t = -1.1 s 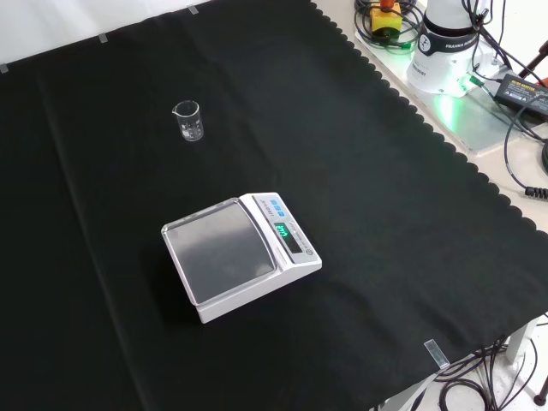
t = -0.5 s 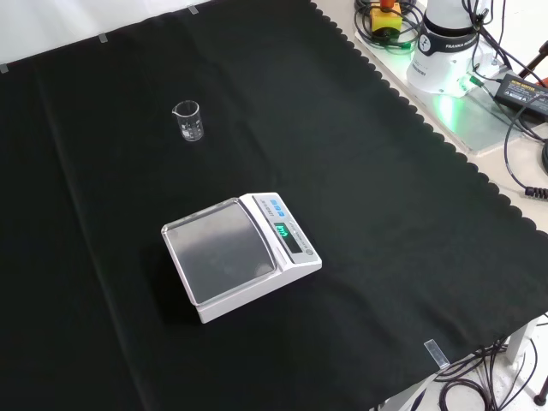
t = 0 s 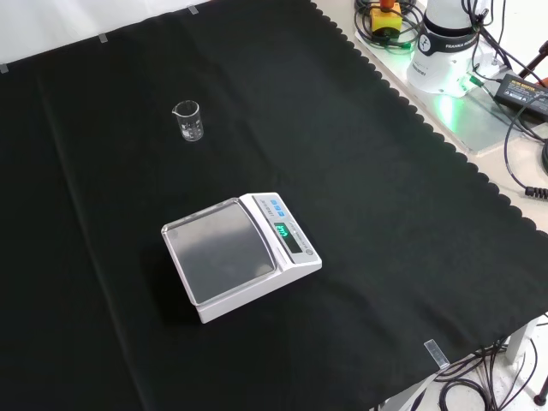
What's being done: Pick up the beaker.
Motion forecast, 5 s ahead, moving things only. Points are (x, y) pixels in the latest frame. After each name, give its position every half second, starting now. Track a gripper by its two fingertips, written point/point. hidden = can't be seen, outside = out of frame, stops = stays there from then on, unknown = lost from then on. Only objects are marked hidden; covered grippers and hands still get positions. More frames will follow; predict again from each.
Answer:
robot gripper: outside outside (174, 36)/(249, 57) (160, 51)/(234, 70) (140, 19)/(204, 45) (141, 65)/(204, 86) (137, 84)/(191, 104) (142, 99)/(190, 117) (150, 106)/(195, 125) (158, 113)/(201, 130) (164, 117)/(205, 133)

